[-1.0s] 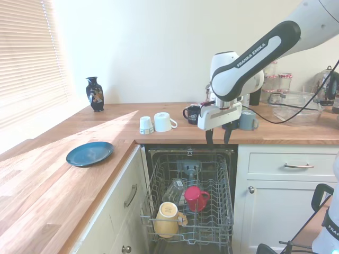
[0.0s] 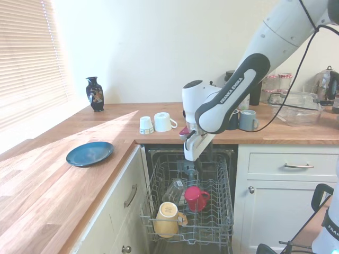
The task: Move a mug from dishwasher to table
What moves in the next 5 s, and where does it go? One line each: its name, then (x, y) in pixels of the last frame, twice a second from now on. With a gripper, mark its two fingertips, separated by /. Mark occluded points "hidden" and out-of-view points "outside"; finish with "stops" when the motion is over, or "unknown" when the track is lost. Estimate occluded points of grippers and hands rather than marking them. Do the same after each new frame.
red mug: (196, 198) (196, 198) (196, 198) (196, 198) (196, 198) (196, 198) (195, 198) (193, 198) (192, 196) (190, 191) (180, 176)
gripper: (209, 159)/(201, 171) (204, 168)/(197, 181) (205, 179)/(202, 193) (207, 189)/(206, 203) (204, 192)/(204, 206) (201, 194)/(201, 209) (201, 195)/(201, 207) (202, 199)/(203, 207) (203, 201)/(203, 203) (201, 198)/(201, 200) (190, 181)/(189, 183)

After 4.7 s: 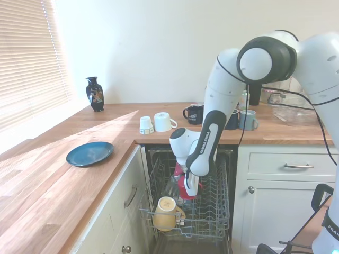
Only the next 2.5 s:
red mug: (189, 187) (175, 169) (181, 143) (190, 128) (192, 125) (191, 125)
gripper: (199, 191)/(199, 193) (186, 173)/(185, 175) (190, 148)/(189, 149) (202, 135)/(201, 136) (200, 136)/(199, 137) (199, 133)/(198, 134)

